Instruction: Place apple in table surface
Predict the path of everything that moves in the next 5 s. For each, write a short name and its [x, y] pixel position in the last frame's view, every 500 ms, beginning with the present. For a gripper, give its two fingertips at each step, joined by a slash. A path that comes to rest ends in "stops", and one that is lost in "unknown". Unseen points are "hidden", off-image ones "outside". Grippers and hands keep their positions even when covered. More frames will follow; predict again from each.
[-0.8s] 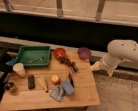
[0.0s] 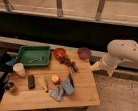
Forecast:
robot's right gripper: [93, 70]/[110, 75] [93, 70]/[110, 75] [93, 70]/[110, 75] [91, 69]/[108, 73] [74, 67]/[91, 68] [58, 69]/[75, 67] [58, 69]/[74, 67] [52, 74]/[67, 71] [50, 77]/[64, 74] [49, 79]/[63, 76] [47, 80]/[61, 78]

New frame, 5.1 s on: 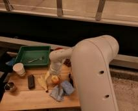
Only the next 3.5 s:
red-yellow apple: [56, 80] [55, 79] [54, 76] [52, 72] [51, 71] [53, 75] [55, 78] [55, 79]
robot's right gripper: [47, 80]/[61, 78] [50, 79]/[61, 78] [54, 78]/[58, 78] [53, 73]/[54, 72] [52, 70]/[53, 69] [54, 74]/[55, 74] [54, 77]/[57, 76] [51, 78]/[62, 77]

